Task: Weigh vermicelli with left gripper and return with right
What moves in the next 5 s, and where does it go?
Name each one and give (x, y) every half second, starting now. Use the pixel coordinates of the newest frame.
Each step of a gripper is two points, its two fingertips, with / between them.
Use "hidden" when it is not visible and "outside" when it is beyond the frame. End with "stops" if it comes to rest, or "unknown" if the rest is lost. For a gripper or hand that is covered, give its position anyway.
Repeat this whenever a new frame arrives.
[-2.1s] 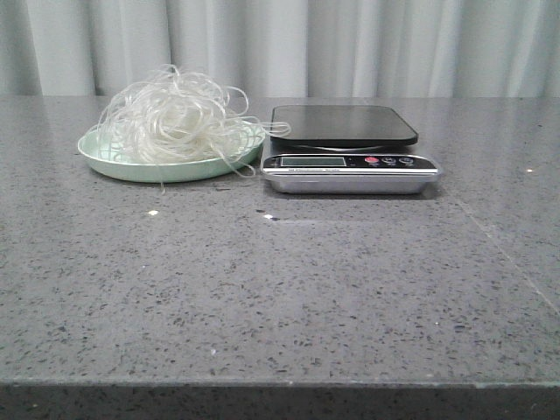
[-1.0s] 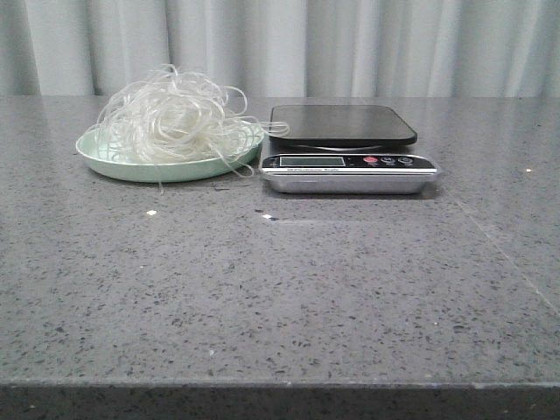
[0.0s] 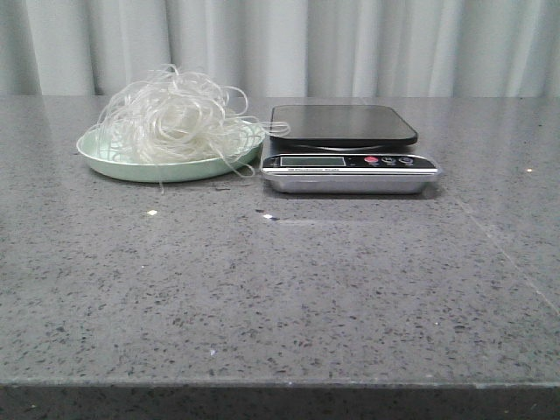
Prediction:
white vermicelli bundle: (178, 122) (178, 122) (178, 122) (179, 117) (207, 68) (264, 78) (320, 89) (338, 92) stops
left gripper: outside outside (114, 43)/(193, 48) (136, 98)/(209, 104) (178, 32)/(210, 34) (221, 20)/(271, 19) (263, 8)/(333, 4) outside outside outside outside

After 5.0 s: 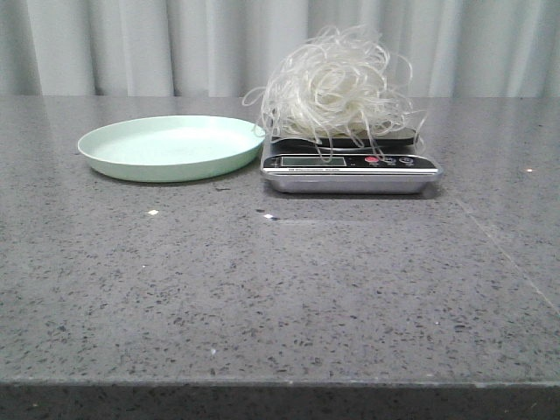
white vermicelli bundle: (338, 92) (338, 92) (338, 92) (338, 94) (339, 99) (334, 100) (282, 100) (173, 107) (172, 117) stops
right gripper: outside outside outside outside (291, 84)/(361, 79) (295, 93)/(349, 84) (258, 82)/(289, 77) (154, 59)/(194, 58) (153, 20)/(228, 31) outside outside

